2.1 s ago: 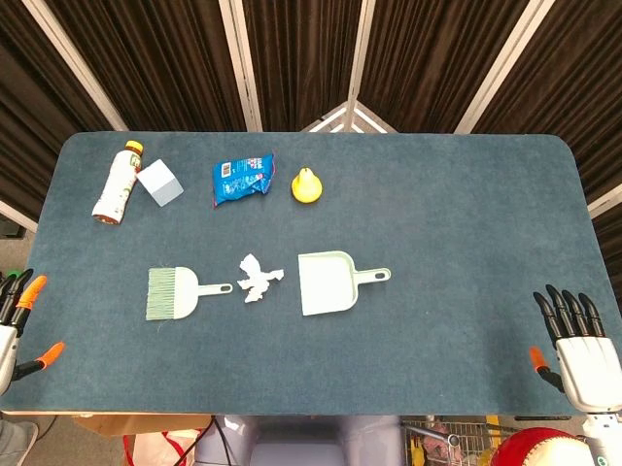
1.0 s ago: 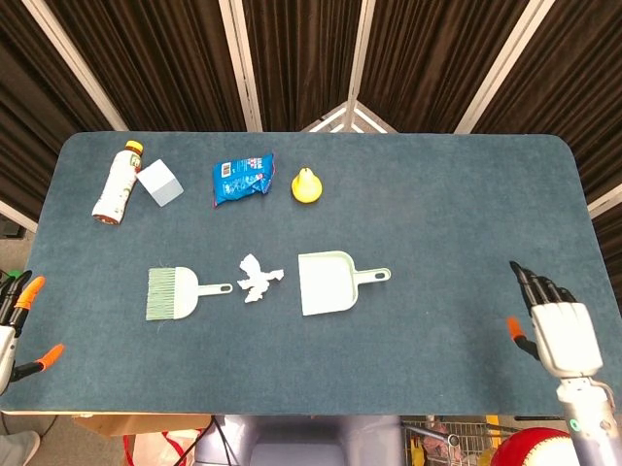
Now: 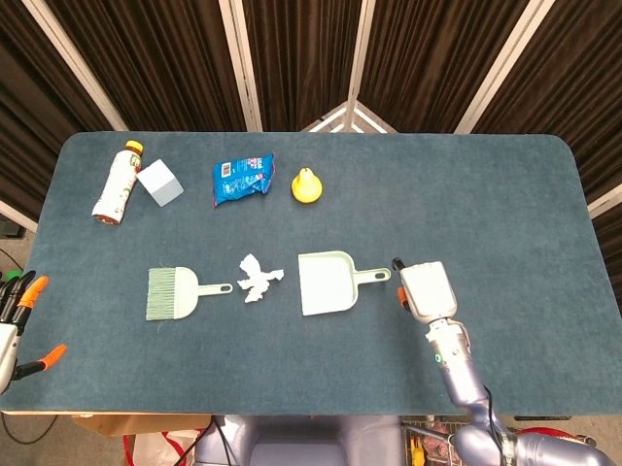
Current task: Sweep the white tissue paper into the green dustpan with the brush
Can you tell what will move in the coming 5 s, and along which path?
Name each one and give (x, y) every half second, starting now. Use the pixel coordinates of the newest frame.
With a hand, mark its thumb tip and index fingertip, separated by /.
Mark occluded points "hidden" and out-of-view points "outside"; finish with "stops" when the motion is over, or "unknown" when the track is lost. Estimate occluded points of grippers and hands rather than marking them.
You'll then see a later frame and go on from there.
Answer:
green dustpan: (334, 282) (334, 282) (334, 282) (334, 282) (334, 281) (337, 281) (344, 281) (352, 282) (357, 284) stops
left robot hand: (65, 347)/(47, 278) (63, 346)/(44, 278) (63, 345)/(44, 277) (64, 345)/(45, 277) (64, 345)/(45, 276) (68, 341)/(51, 272) (74, 336)/(59, 266) (106, 294)/(107, 252) (161, 282)/(164, 252) (191, 295)/(193, 268) (203, 297)/(205, 276)
right robot hand: (400, 288)/(396, 262) (390, 289)/(384, 261) (384, 289)/(376, 261) (382, 290)/(375, 264) (380, 293)/(376, 270) (384, 293)/(380, 270) (392, 292)/(387, 269) (397, 292)/(393, 269) (400, 292)/(395, 269) stops

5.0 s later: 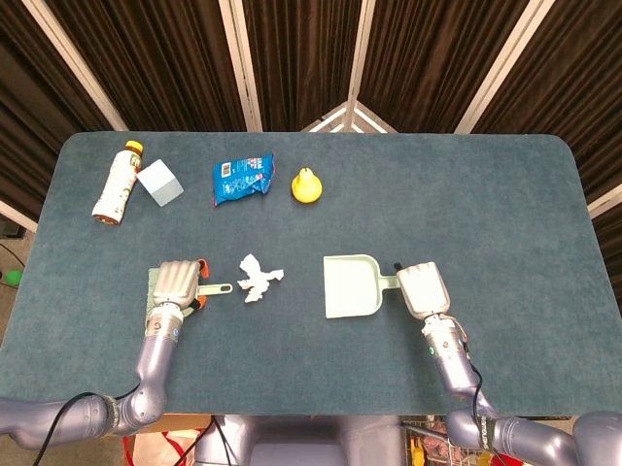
green hand brush: (181, 292) (182, 292) (191, 283) (211, 275) (236, 272) (265, 276) (297, 276) (295, 265) (273, 255) (260, 248) (283, 256)
green dustpan: (360, 285) (362, 286) (363, 285) (360, 285) (358, 284) (362, 286) (367, 283) (365, 287) (351, 286) (358, 276) (365, 273)
white tissue paper: (264, 282) (264, 282) (264, 282) (264, 282) (265, 282) (272, 284) (303, 293) (324, 286) (313, 286) stops
white tissue paper: (252, 272) (252, 272) (252, 272) (252, 272) (252, 272) hidden hidden (310, 262) (309, 253) stops
left robot hand: (203, 297)/(205, 276) (210, 296)/(211, 279) (217, 288)/(218, 274) (232, 279)/(235, 264) (253, 275)/(256, 259) (281, 278)/(283, 263) (312, 279)/(314, 263) (305, 269)/(307, 253) (279, 257)/(281, 241) (270, 250)/(273, 234) (292, 261)/(296, 245)

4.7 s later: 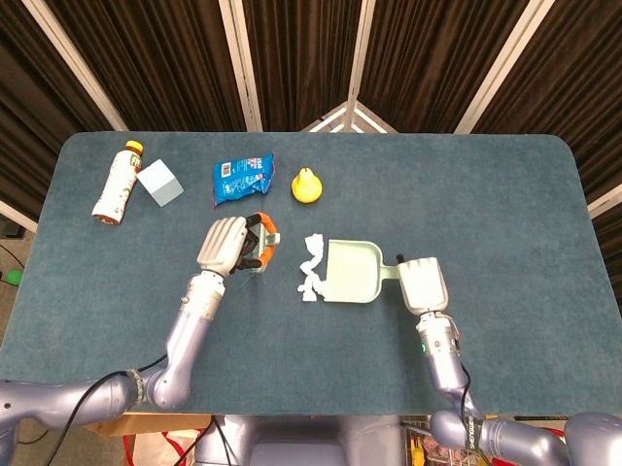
green hand brush: (260, 246) (297, 262) (323, 265) (339, 256) (319, 248) (301, 243) (306, 253) (325, 264) (342, 264) (342, 253) (325, 240)
green dustpan: (361, 272) (367, 274) stops
white tissue paper: (313, 286) (313, 286) (323, 288) (323, 288) (323, 287) (324, 286) (324, 286) (330, 287) (347, 288) (358, 289) (356, 288)
white tissue paper: (313, 253) (314, 253) (320, 251) hidden hidden (319, 251) (319, 251) (322, 251) (330, 250) stops
left robot hand: (271, 249)/(274, 232) (306, 269)/(310, 253) (337, 268)/(340, 252) (351, 260)/(354, 244) (328, 253)/(332, 236) (309, 248)/(313, 231) (316, 257)/(319, 242) (336, 268)/(338, 253) (352, 268)/(354, 253) (351, 258)/(352, 241) (330, 247)/(331, 230)
right robot hand: (404, 282)/(399, 258) (411, 281)/(407, 257) stops

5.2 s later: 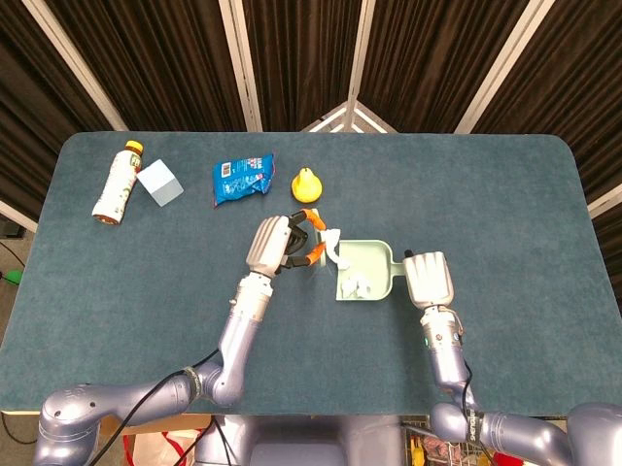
green hand brush: (319, 239) (314, 236) (320, 237) (332, 245) (354, 260) (355, 258) (329, 242) (306, 231) (301, 231) (296, 241) (304, 233)
green dustpan: (370, 270) (372, 267) (376, 262) (379, 260) (382, 261) (381, 260) (375, 263) (360, 269) (344, 278) stops
white tissue paper: (356, 286) (357, 282) (359, 278) (358, 275) (370, 275) (372, 275) (365, 278) (350, 285) (336, 295) (337, 303) (339, 300)
white tissue paper: (334, 249) (334, 249) (335, 249) (341, 250) (348, 251) (350, 253) (348, 252) (330, 256) (317, 270) (303, 277) (293, 278)
left robot hand: (323, 246)/(324, 229) (319, 242)/(320, 225) (323, 243)/(324, 226) (340, 252)/(340, 237) (364, 269)/(363, 253) (364, 267)/(363, 251) (336, 249)/(334, 232) (315, 238)/(311, 221) (308, 236)/(304, 220) (304, 245)/(302, 229) (310, 240)/(307, 224)
right robot hand: (411, 278)/(408, 254) (412, 273)/(409, 249) (418, 270)/(415, 247) (421, 269)/(418, 245) (424, 268)/(421, 245) (423, 269)/(420, 245) (417, 272)/(414, 249) (400, 276)/(398, 253) (386, 283)/(382, 261) stops

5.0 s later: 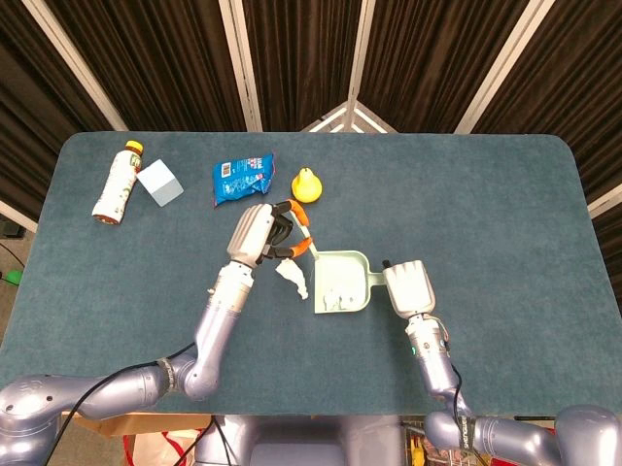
green hand brush: (304, 233) (285, 246) (288, 259) (294, 266) (315, 269) (309, 262) (284, 256) (295, 266) (324, 267) (335, 261) (311, 248)
green dustpan: (348, 281) (345, 283) (347, 283) (347, 284) (349, 283) (350, 282) (352, 283) (356, 283) (361, 282) (366, 283) (359, 279)
white tissue paper: (339, 300) (336, 302) (338, 301) (339, 302) (340, 300) (341, 299) (343, 300) (350, 299) (359, 297) (368, 298) (361, 284)
white tissue paper: (293, 278) (294, 278) (296, 279) (296, 280) (312, 276) (315, 275) (315, 275) (327, 276) (349, 277) (358, 278) (355, 266)
left robot hand: (310, 240)/(307, 224) (294, 254)/(292, 237) (297, 264)/(297, 248) (304, 270)/(303, 252) (334, 266)/(321, 260) (328, 260)/(314, 256) (303, 255)/(290, 253) (317, 262)/(305, 259) (344, 262)/(331, 262) (353, 254)/(336, 256) (328, 242)/(308, 243)
right robot hand: (390, 286)/(386, 264) (387, 289)/(383, 266) (388, 288)/(384, 265) (389, 289)/(385, 267) (391, 288)/(387, 266) (393, 287)/(388, 264) (394, 288)/(390, 265) (398, 288)/(394, 265) (403, 288)/(399, 265) (408, 289)/(404, 266) (411, 291)/(400, 251)

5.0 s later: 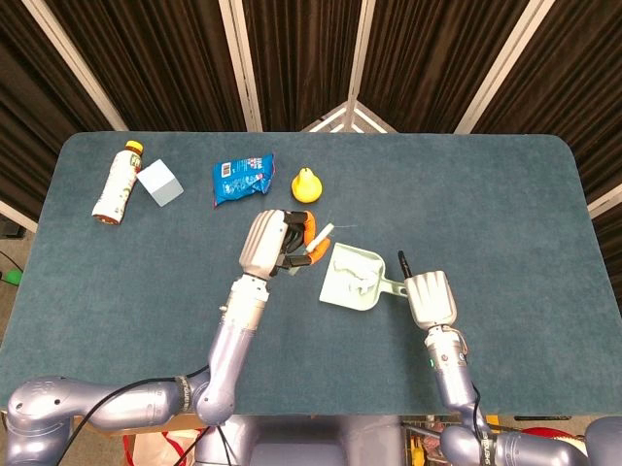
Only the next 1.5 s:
green hand brush: (311, 248) (273, 240) (212, 257) (205, 316)
left robot hand: (328, 242)/(308, 243) (290, 236)/(269, 239) (228, 255)/(228, 234) (192, 269)/(192, 207)
right robot hand: (411, 291)/(400, 251) (431, 294)/(421, 250) (466, 293)/(455, 246) (483, 292)/(478, 244)

